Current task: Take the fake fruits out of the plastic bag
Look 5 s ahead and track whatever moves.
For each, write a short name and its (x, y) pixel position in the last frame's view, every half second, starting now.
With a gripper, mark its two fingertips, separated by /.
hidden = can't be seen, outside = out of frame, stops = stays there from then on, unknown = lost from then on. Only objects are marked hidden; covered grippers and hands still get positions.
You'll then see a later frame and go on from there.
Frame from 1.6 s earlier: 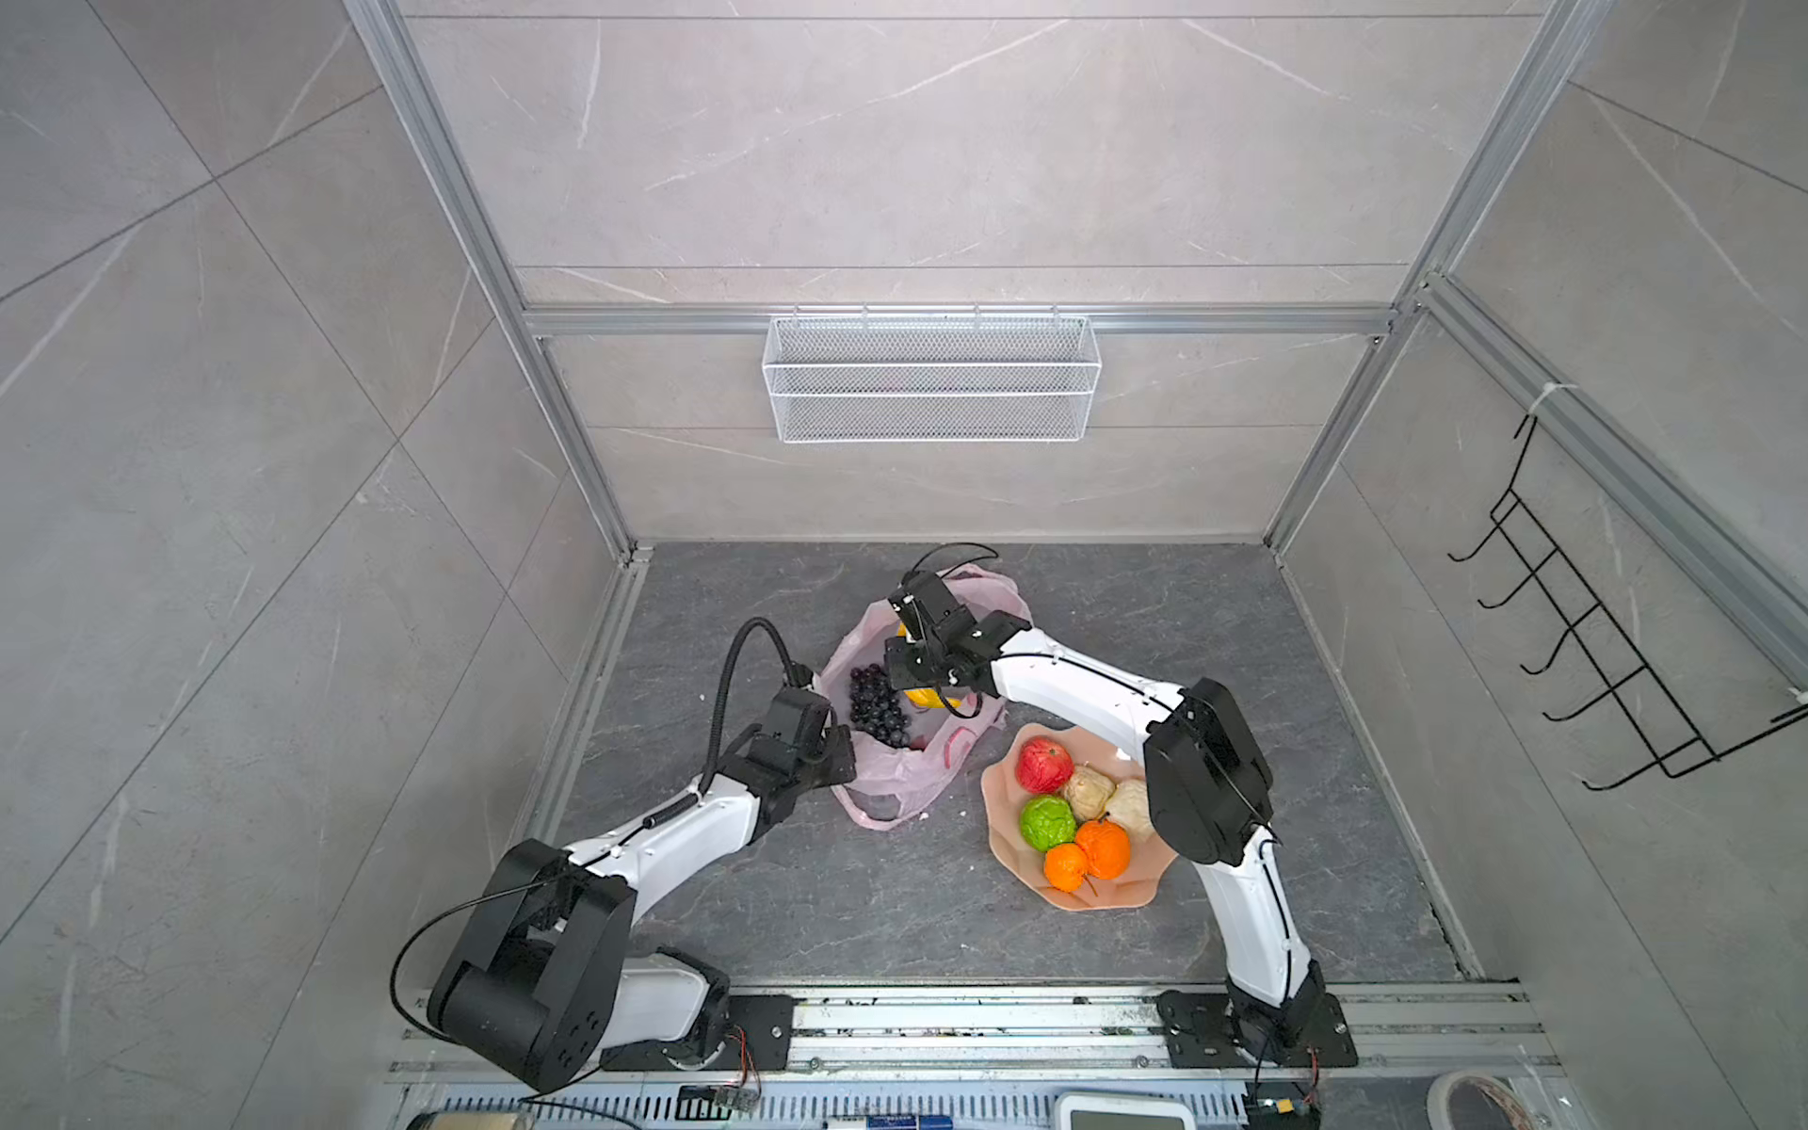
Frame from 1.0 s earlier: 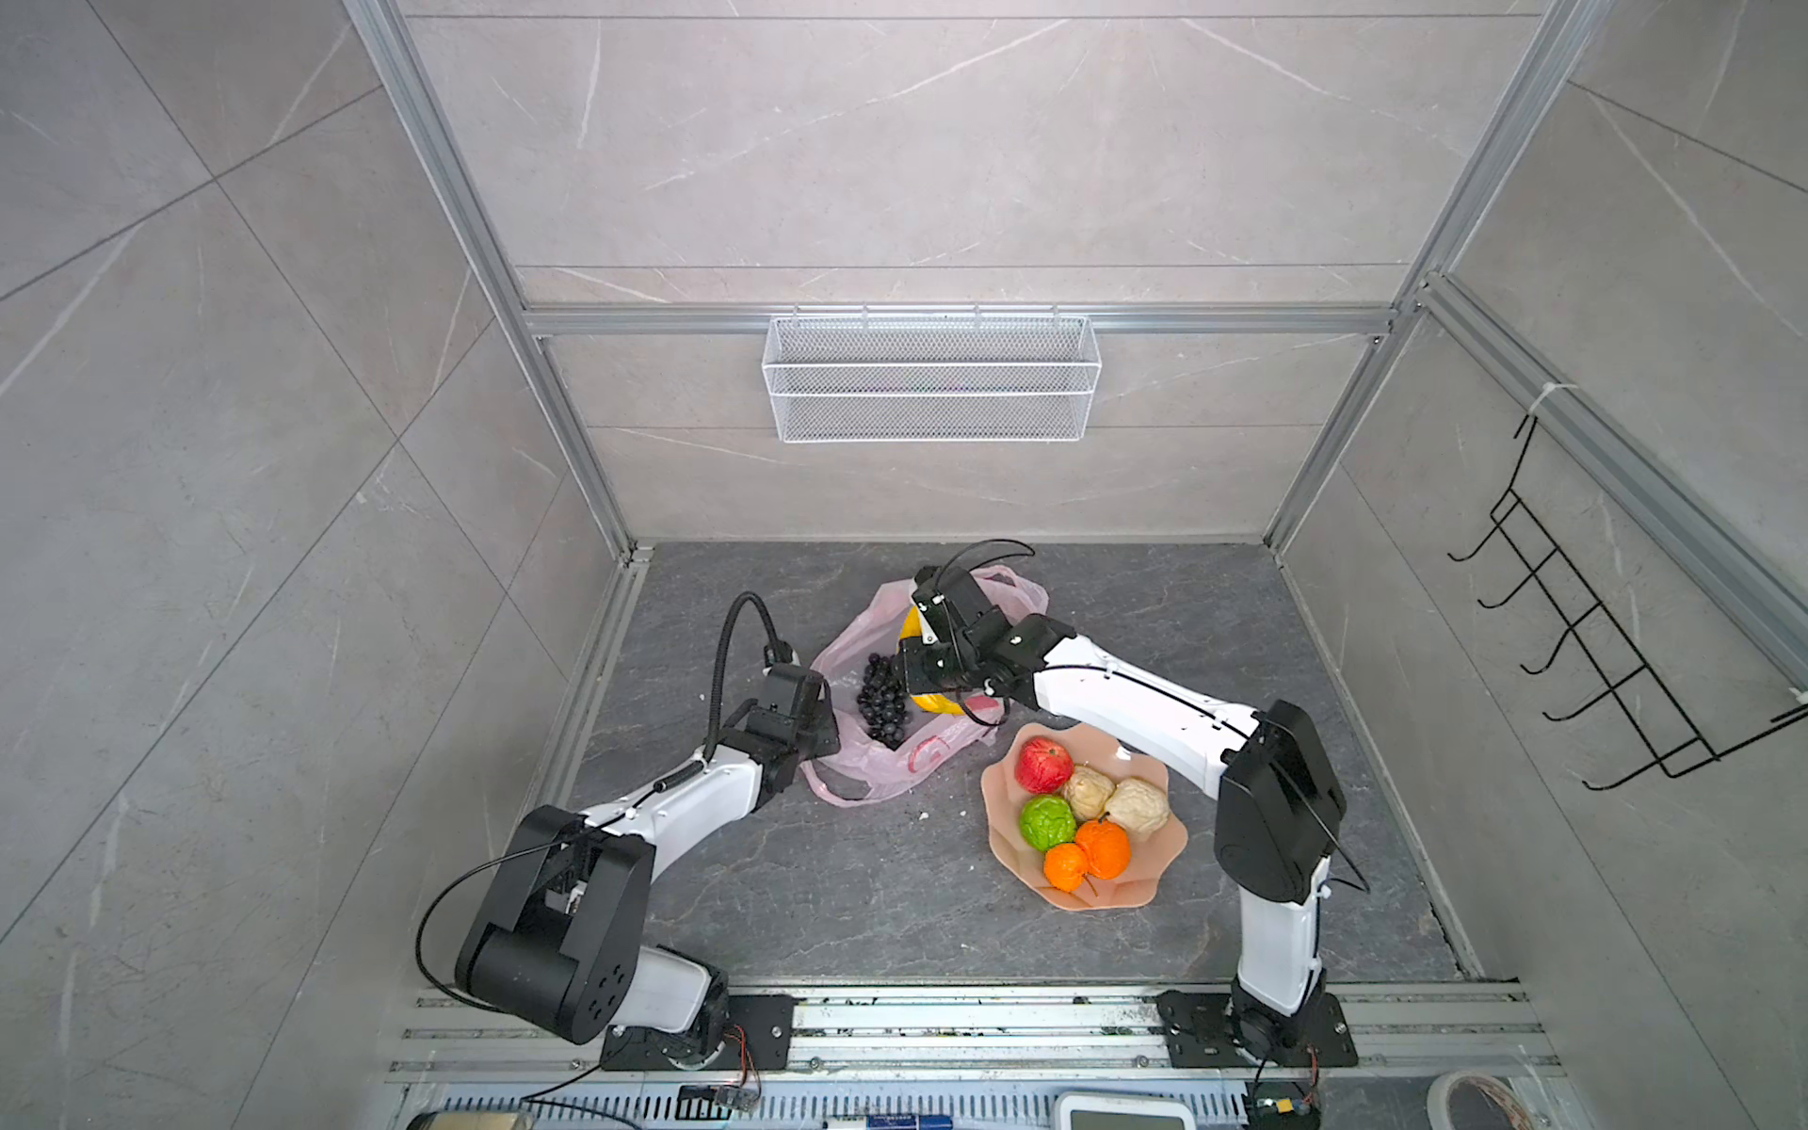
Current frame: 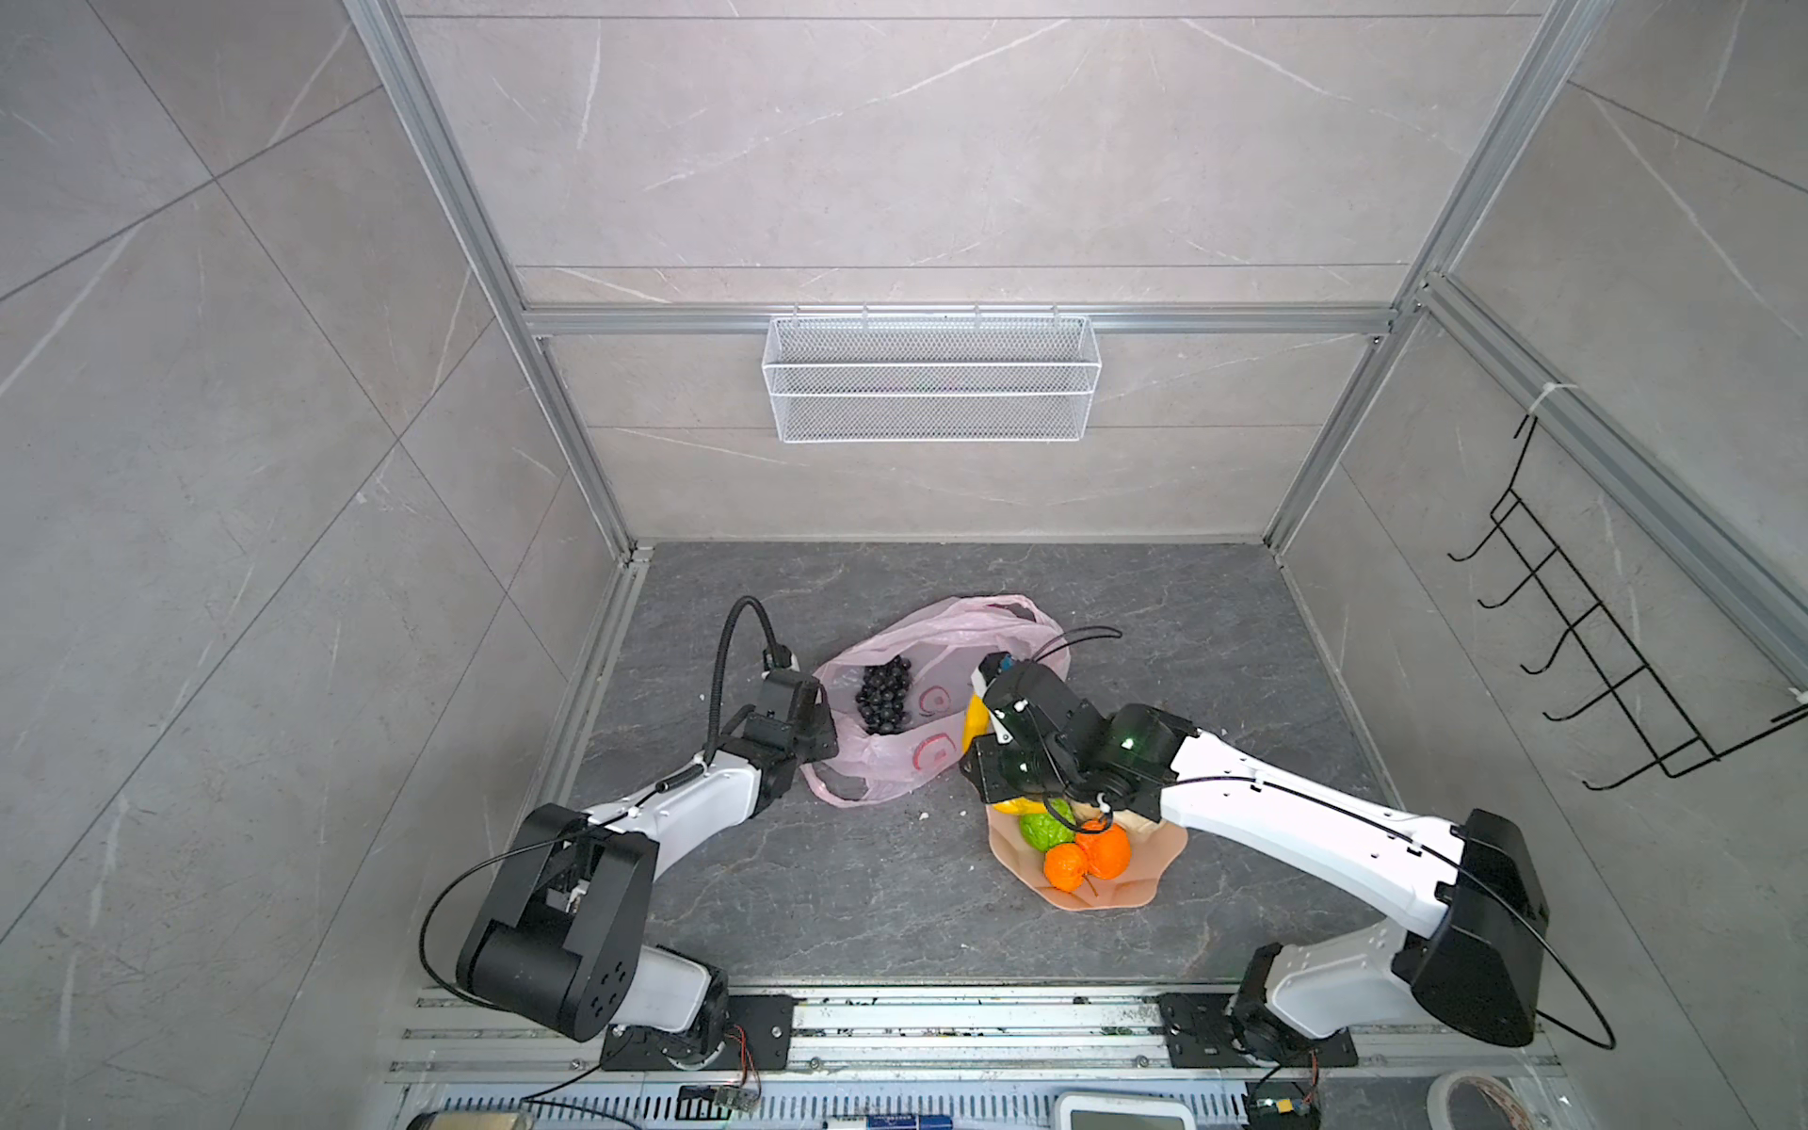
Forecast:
yellow banana: (989, 760) (1004, 789) (1019, 819) (1029, 837) stops
right gripper: (969, 751)/(980, 783) (982, 785)/(998, 817) (995, 819)/(1015, 852) (1002, 840)/(1027, 876) (1001, 841)/(1029, 885) (984, 809)/(1010, 855) (943, 725)/(956, 769) (894, 696)/(906, 740) (863, 711)/(882, 758) (855, 711)/(874, 756) (854, 696)/(867, 734)

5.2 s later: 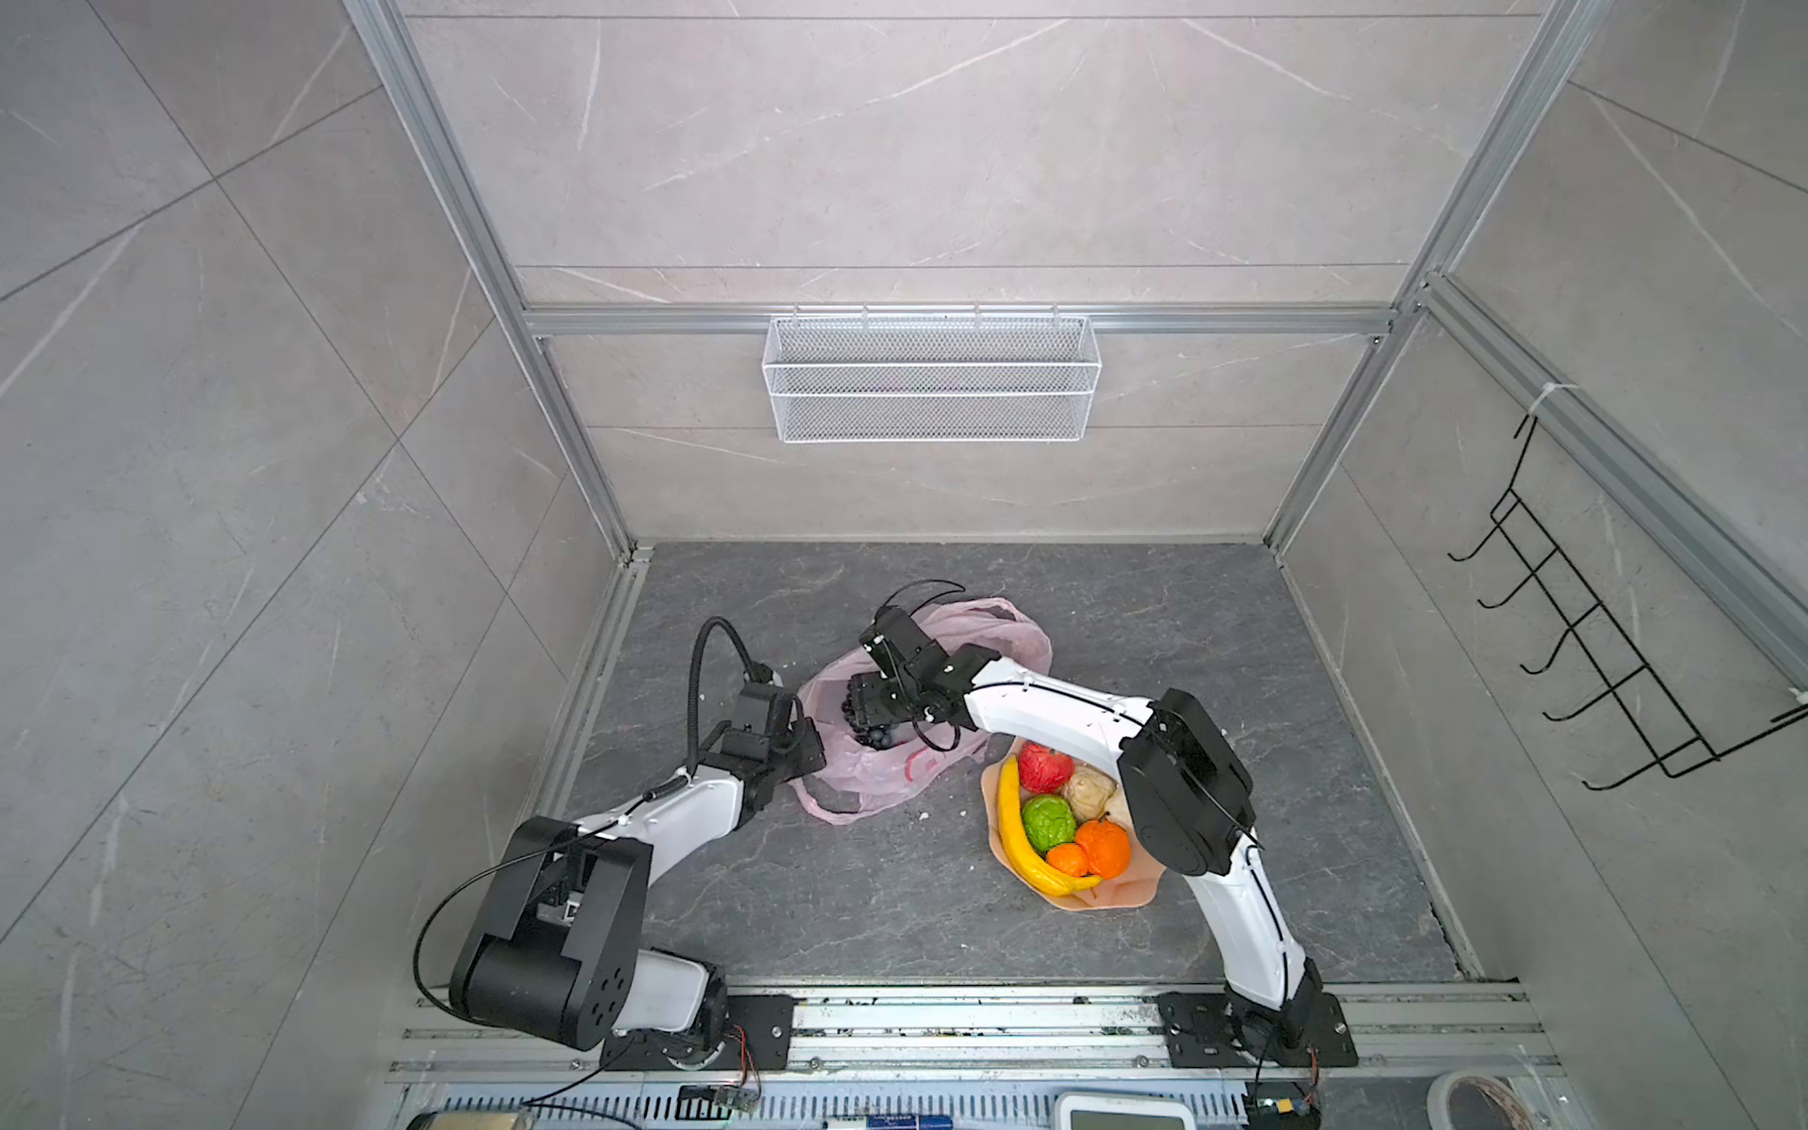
dark grape bunch: (867, 709) (867, 709) (867, 710) (867, 712) (867, 712) (867, 712) (865, 715) (871, 709) (876, 701) (953, 700) (1057, 703)
right gripper: (853, 689)/(864, 726) (880, 669)/(889, 709) (859, 656)/(870, 698) (846, 658)/(855, 701) (844, 660)/(851, 700) (851, 667)/(856, 697) (854, 671)/(860, 692) (858, 663)/(864, 682) (862, 650)/(867, 667) (943, 644)/(947, 660) (1048, 647)/(1051, 664)

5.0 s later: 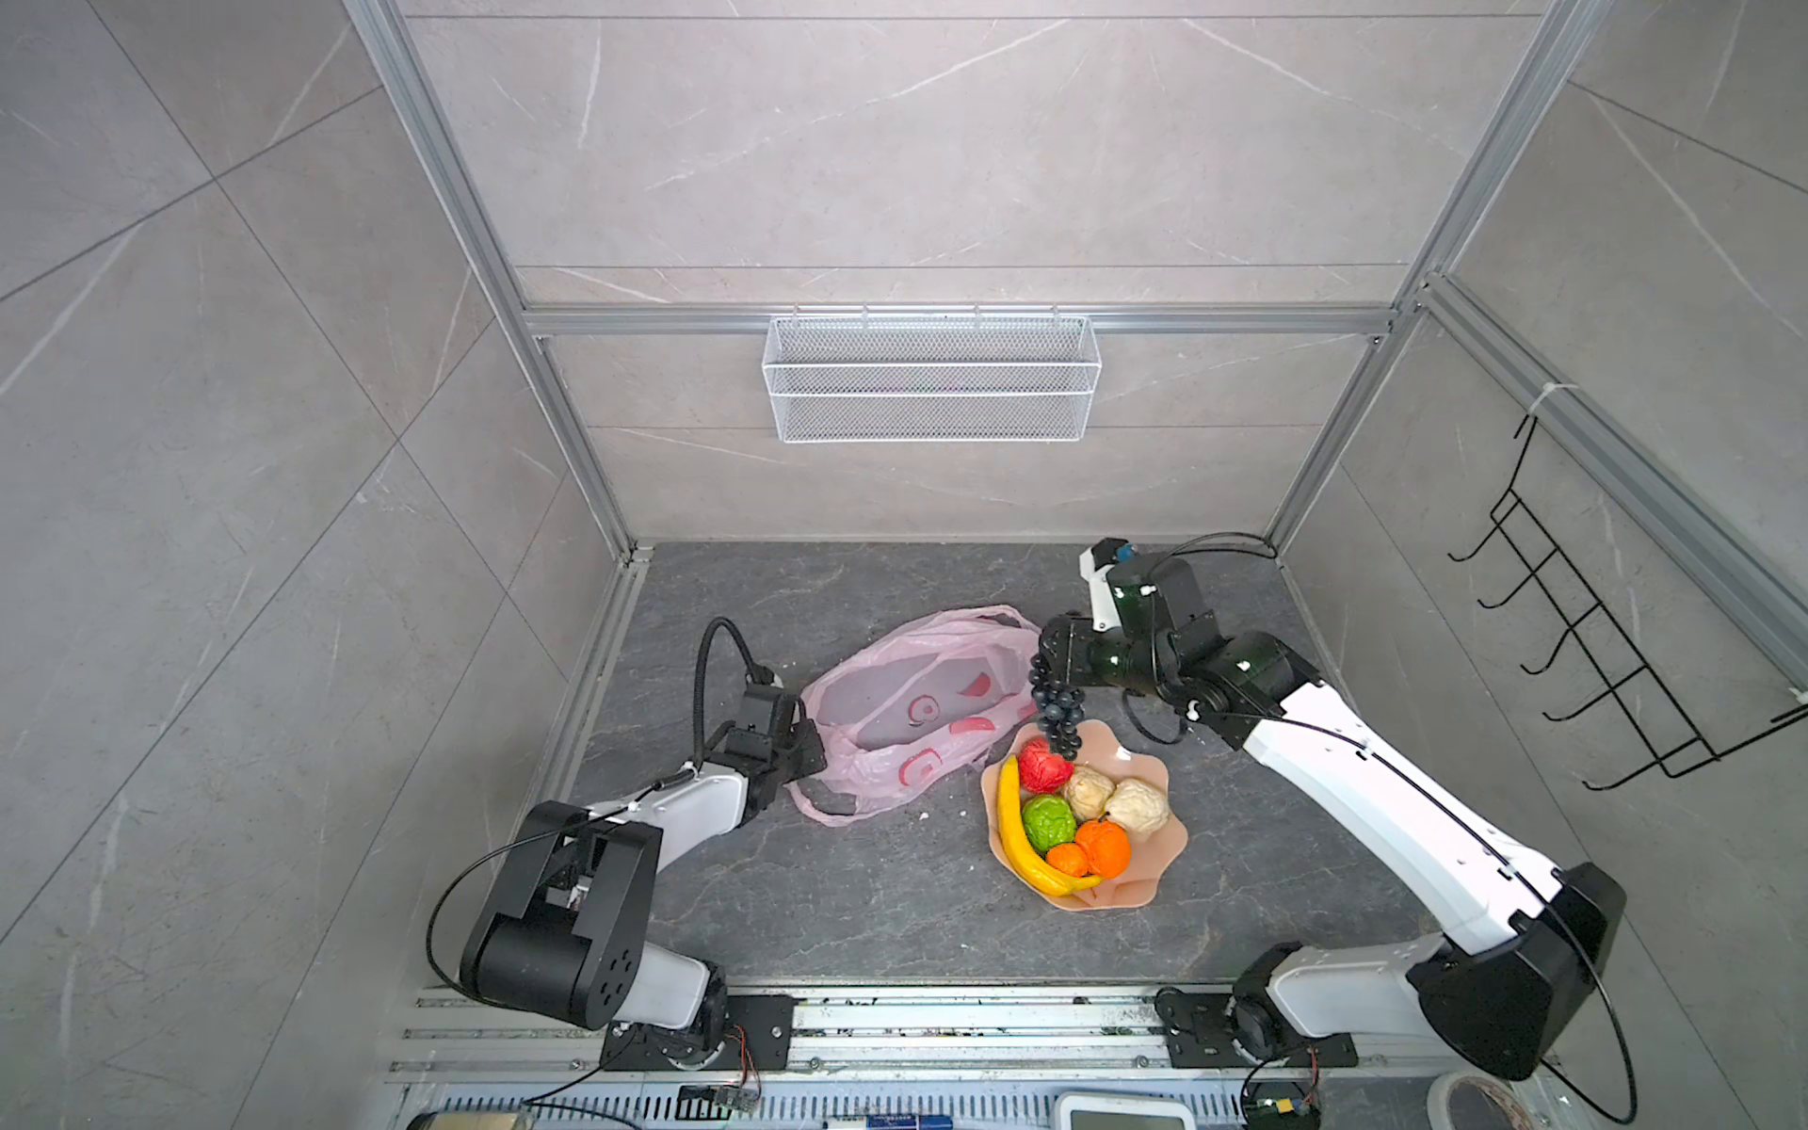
dark grape bunch: (1057, 703) (1088, 773) (1078, 805) (1085, 805) (1088, 804) (1091, 801) (1093, 797) (1093, 787) stops
pink plastic bag: (918, 712) (921, 712) (921, 712) (921, 712) (921, 712) (921, 712) (921, 712) (962, 650) (994, 605) (1009, 588) (1009, 588)
left gripper: (819, 749)/(822, 760) (819, 749)/(822, 760) (819, 749)/(822, 760) (819, 749)/(822, 760) (819, 749)/(822, 760) (819, 749)/(822, 760) (819, 747)/(822, 758) (863, 659)/(865, 670) (898, 599)/(900, 611) (914, 578)/(914, 598) (901, 592)/(904, 634)
right gripper: (1048, 647)/(1051, 664) (1075, 710)/(1077, 727) (1070, 736)/(1073, 753) (1079, 732)/(1082, 749) (1078, 721)/(1079, 752) (1076, 709)/(1075, 753) (1078, 699)/(1074, 749) (1167, 705)/(1152, 751) (1194, 732)/(1174, 768) (1171, 762)/(1153, 789) (1156, 766)/(1142, 788)

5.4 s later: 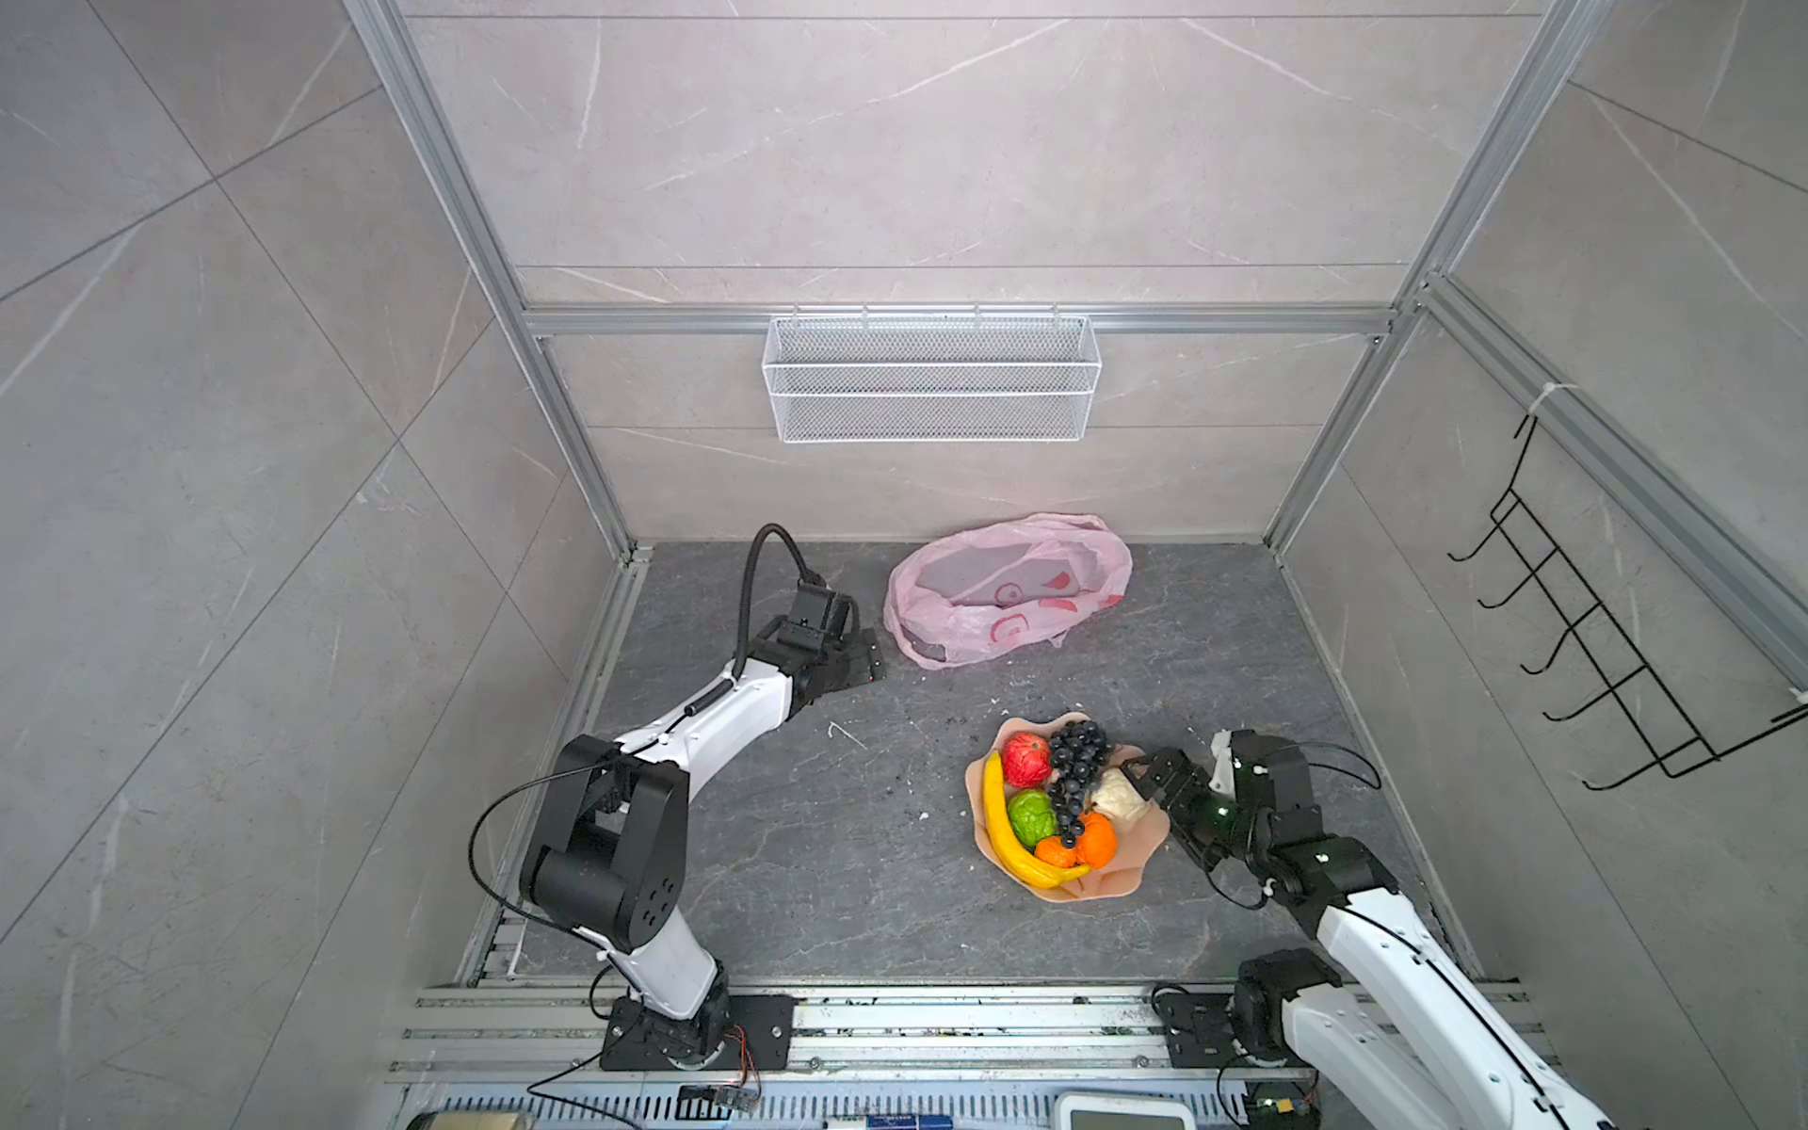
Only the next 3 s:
yellow banana: (1014, 836) (974, 815) (924, 795) stops
dark grape bunch: (1076, 774) (1034, 755) (978, 731) stops
peach scalloped bowl: (1068, 808) (1025, 789) (970, 764) stops
red apple: (1025, 757) (988, 739) (931, 721) stops
green fruit: (1031, 814) (989, 795) (936, 775) stops
large orange: (1090, 839) (1045, 818) (995, 790) stops
small orange: (1054, 856) (1011, 835) (964, 810) stops
cream pear: (1119, 794) (1074, 778) (1018, 750) stops
left gripper: (876, 636)/(881, 675) (847, 678)/(855, 718) (829, 702)/(840, 741) (820, 706)/(831, 746) (783, 701)/(791, 738) (756, 700)/(761, 735) (751, 706)/(756, 745)
right gripper: (1141, 760)/(1130, 780) (1080, 747)/(1066, 769) (1024, 722)/(1010, 745) (1014, 715)/(998, 740) (1097, 695)/(1083, 727) (1155, 684)/(1144, 721) (1153, 694)/(1144, 733)

